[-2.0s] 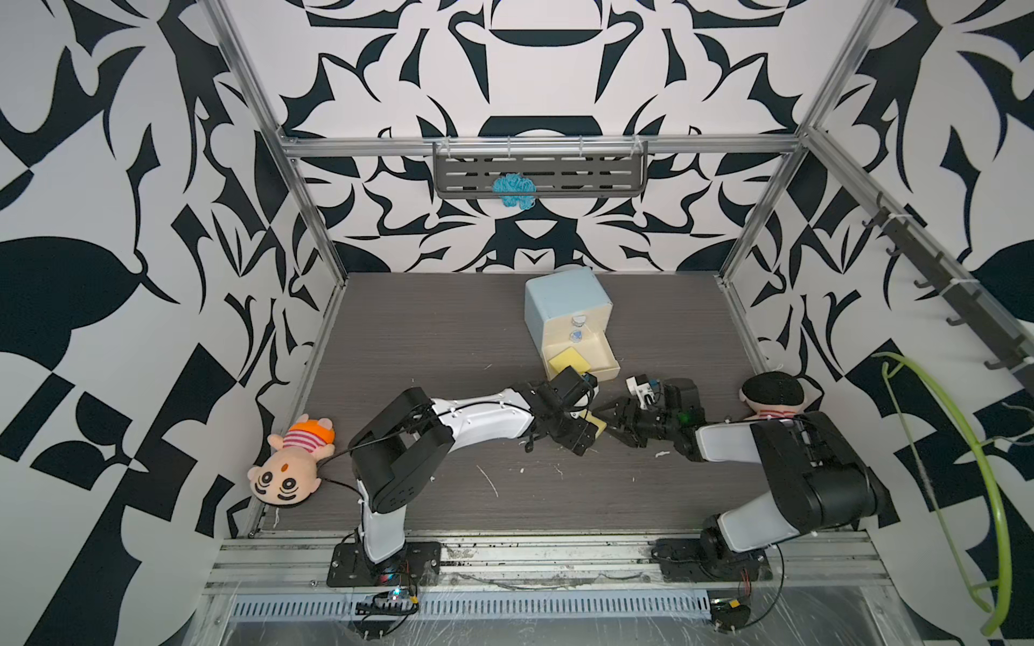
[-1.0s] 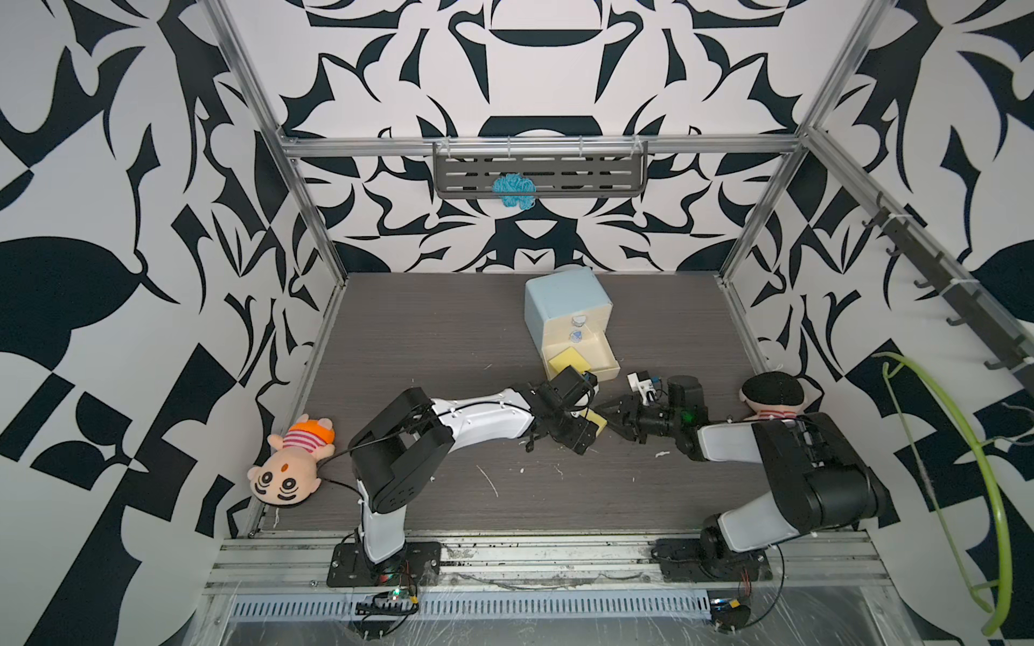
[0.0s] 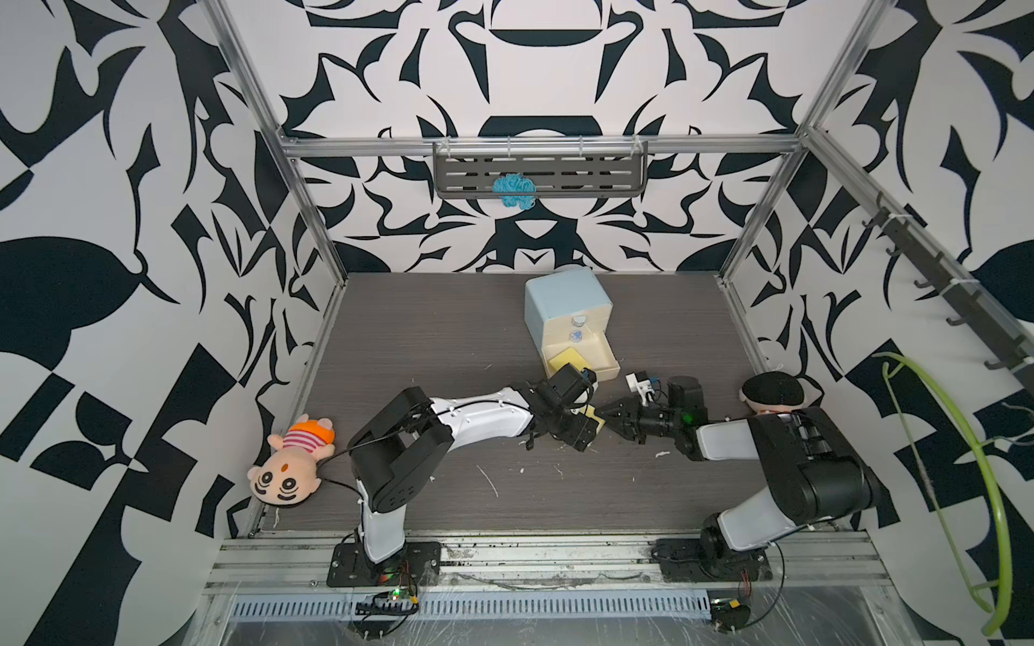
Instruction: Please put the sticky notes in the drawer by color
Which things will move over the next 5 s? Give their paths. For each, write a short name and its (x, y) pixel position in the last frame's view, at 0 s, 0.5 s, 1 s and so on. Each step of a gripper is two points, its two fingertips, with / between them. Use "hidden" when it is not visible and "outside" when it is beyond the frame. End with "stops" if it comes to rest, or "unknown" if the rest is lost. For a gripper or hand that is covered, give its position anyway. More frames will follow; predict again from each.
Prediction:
yellow sticky note pad: (590, 420) (590, 419) (594, 404) (601, 365) (593, 356) (588, 358) (586, 359) (586, 360) (586, 360) (585, 357) (583, 344)
left gripper: (580, 410)/(596, 430) (579, 407)/(597, 428) (573, 401)/(591, 422) (555, 406)/(581, 420) (552, 407)/(578, 422) (550, 407)/(576, 422) (542, 389)/(565, 399) (538, 353)/(559, 357) (538, 313)/(559, 310) stops
right gripper: (596, 407)/(603, 420) (598, 409)/(602, 418) (607, 394)/(610, 400) (616, 357)/(618, 363) (605, 344)/(607, 351) (597, 339)/(603, 350) (601, 352)/(607, 363) (596, 376)/(602, 382) (578, 401)/(586, 397) (580, 389)/(588, 386) (580, 371)/(588, 368)

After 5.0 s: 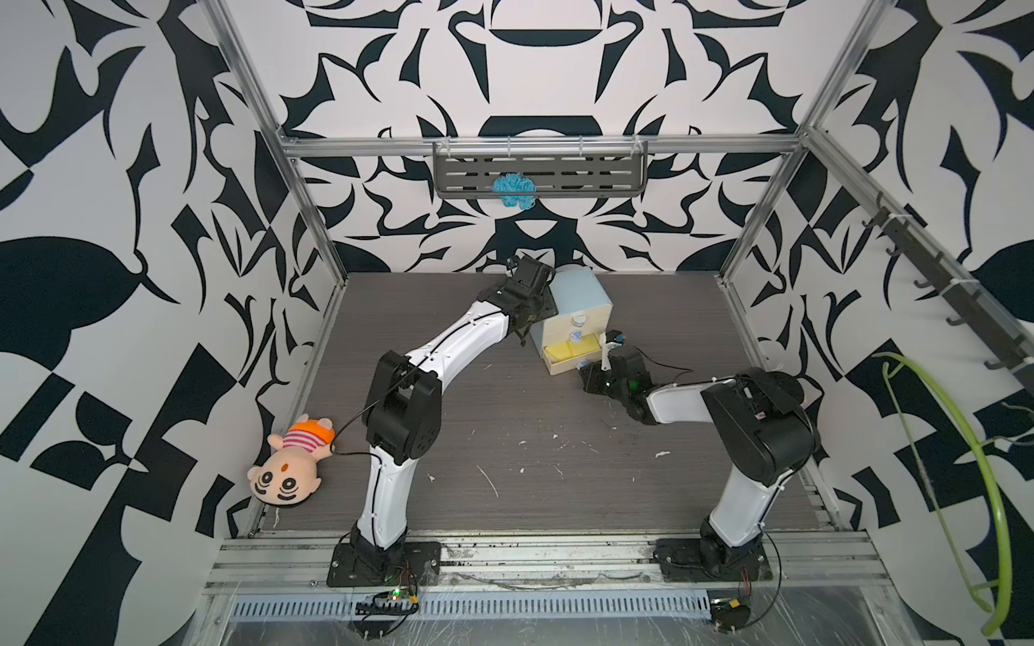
left gripper: (538, 313)/(557, 310) (538, 313)/(557, 310) (538, 315)/(557, 312) (500, 319)/(528, 320) (399, 357)/(459, 357) (364, 370)/(423, 363) (377, 365)/(427, 361) (385, 362)/(430, 360) (384, 367)/(430, 365) (384, 370)/(431, 368) (382, 362)/(428, 360)
right gripper: (580, 371)/(588, 368) (572, 357)/(580, 354) (577, 362)/(586, 359) (607, 355)/(640, 357) (648, 359)/(703, 361) (658, 373)/(711, 376) stops

